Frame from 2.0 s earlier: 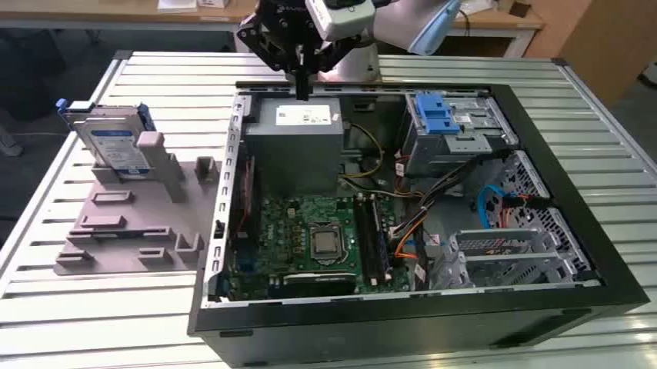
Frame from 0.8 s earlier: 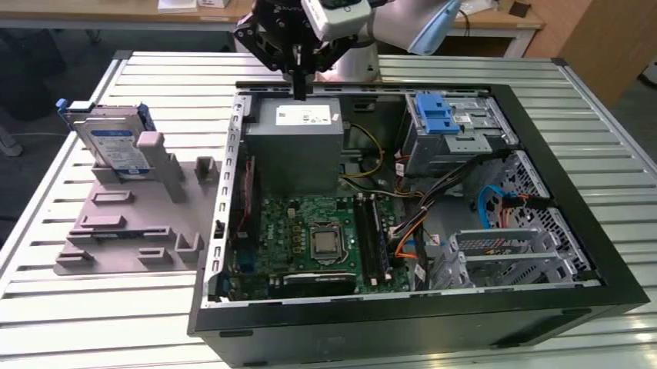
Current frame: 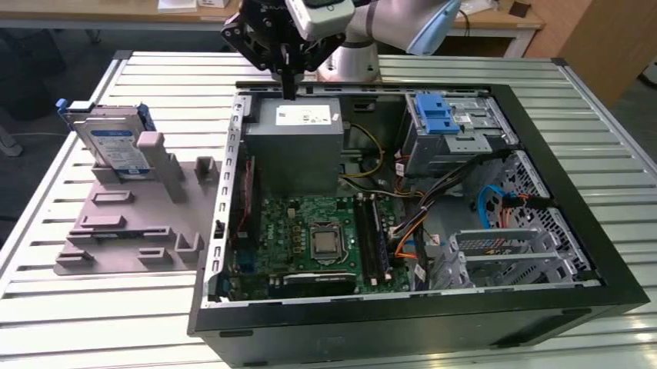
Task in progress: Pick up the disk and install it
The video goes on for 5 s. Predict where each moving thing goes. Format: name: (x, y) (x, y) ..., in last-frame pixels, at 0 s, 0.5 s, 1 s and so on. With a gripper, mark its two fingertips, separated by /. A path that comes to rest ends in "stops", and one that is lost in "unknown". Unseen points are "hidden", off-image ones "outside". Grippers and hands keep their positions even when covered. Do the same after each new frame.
black robot gripper: (286, 98)/(293, 99) (280, 98)/(286, 99) (274, 98)/(280, 99) (268, 98)/(273, 99) (263, 98)/(269, 99) (259, 98)/(265, 99) (253, 98)/(259, 99) (247, 98)/(253, 99) (241, 98)/(248, 99) (235, 98)/(242, 99) (230, 98)/(236, 99)

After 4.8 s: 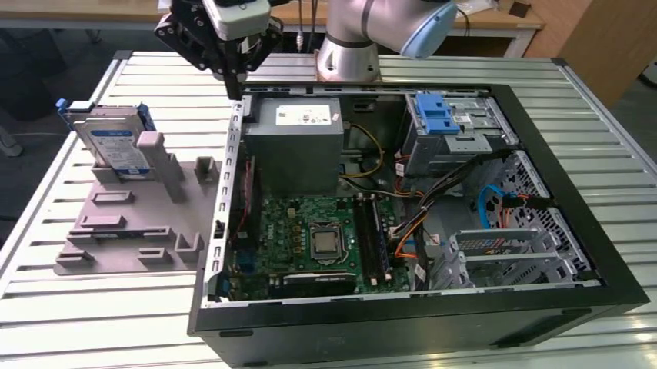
black robot gripper: (232, 98)/(238, 99) (226, 98)/(232, 99) (221, 98)/(227, 99) (215, 98)/(221, 99) (209, 98)/(216, 99) (201, 98)/(207, 99) (193, 97)/(199, 98) (185, 96)/(191, 97) (172, 96)/(178, 97) (160, 96)/(166, 97) (147, 96)/(153, 97)

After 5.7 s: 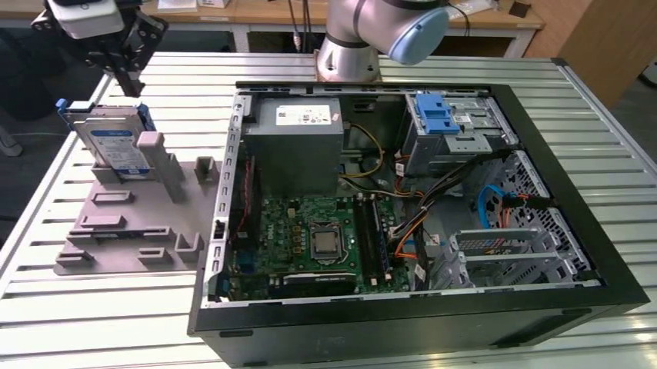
black robot gripper: (129, 95)/(135, 96) (118, 94)/(124, 95) (107, 93)/(113, 94) (94, 93)/(101, 94) (82, 93)/(88, 94) (73, 94)/(79, 95) (64, 94)/(70, 95) stops

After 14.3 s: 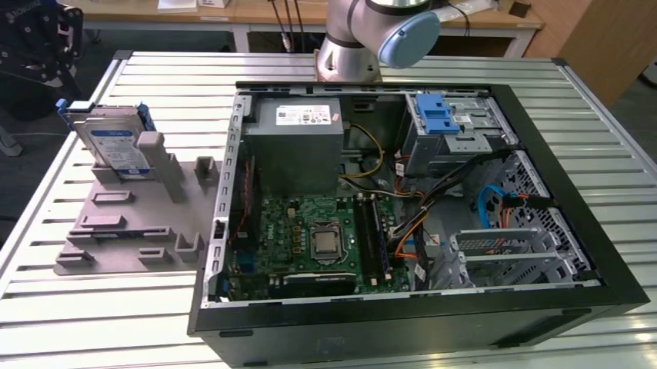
black robot gripper: (71, 103)/(76, 98) (70, 104)/(75, 100) (70, 105)/(75, 101) (70, 106)/(74, 102) (70, 109)/(74, 105) (71, 112)/(75, 108) (71, 115)/(75, 110) (72, 117)/(76, 112) (73, 120)/(77, 114) (75, 122)/(78, 117) (76, 125)/(79, 120)

